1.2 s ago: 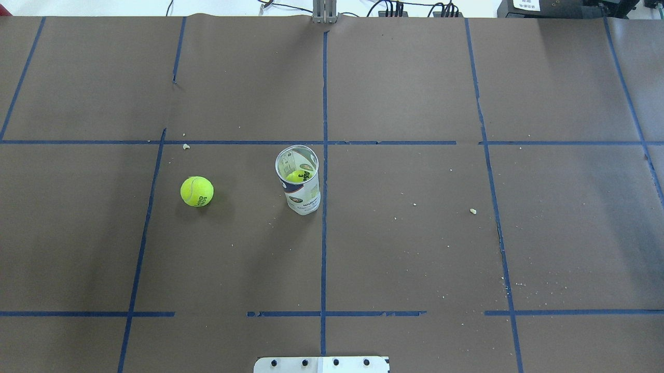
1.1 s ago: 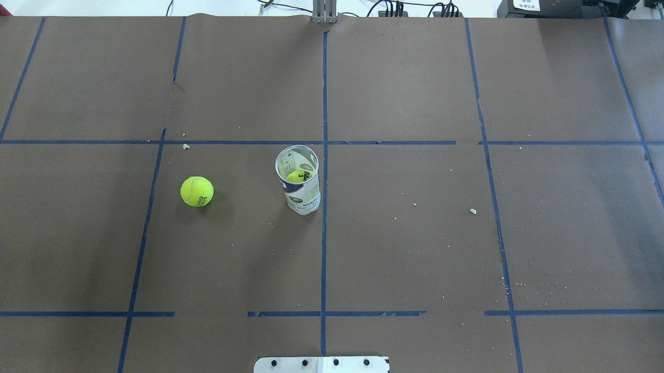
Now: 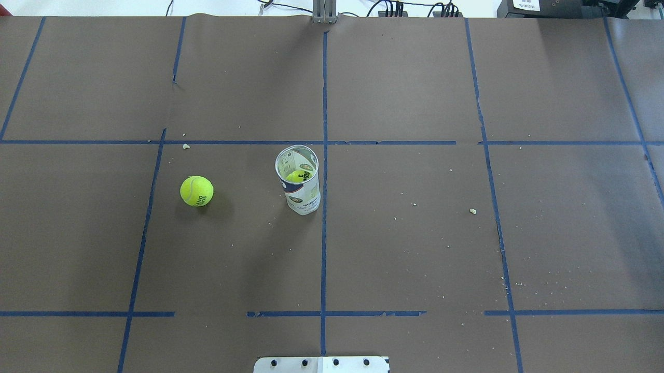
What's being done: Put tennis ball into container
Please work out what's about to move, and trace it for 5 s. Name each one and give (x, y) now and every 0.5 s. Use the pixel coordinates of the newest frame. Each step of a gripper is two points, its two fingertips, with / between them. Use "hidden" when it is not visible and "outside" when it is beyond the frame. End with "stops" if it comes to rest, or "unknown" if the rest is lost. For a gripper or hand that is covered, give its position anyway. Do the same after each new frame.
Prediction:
yellow tennis ball: (197, 192) (197, 192) (197, 192) (197, 192) (197, 192) (197, 192) (197, 191) (193, 185) (159, 147) (153, 114) (246, 131)
robot's left gripper: outside (23, 110)/(72, 102) (110, 133)/(156, 130) (151, 160)/(193, 160) (165, 175)/(204, 175) (172, 185)/(210, 186) (177, 189)/(214, 190) (184, 185)/(210, 186) (137, 137)/(170, 138) (130, 109)/(169, 108) (227, 136)/(265, 130)

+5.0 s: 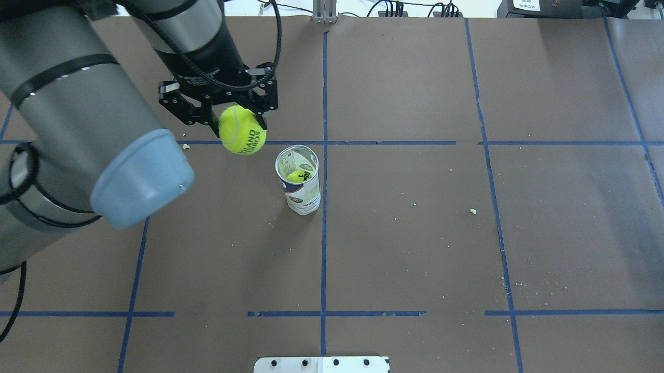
yellow tennis ball: (243, 130) (288, 151) (294, 153) (295, 156) (296, 162) (297, 168) stops
robot's left gripper: (221, 133)/(259, 127) (271, 153)/(306, 147) (277, 155)/(310, 149) (274, 156)/(308, 150) (255, 158)/(306, 150) (225, 150)/(276, 144) (92, 87)/(139, 92) outside outside outside outside

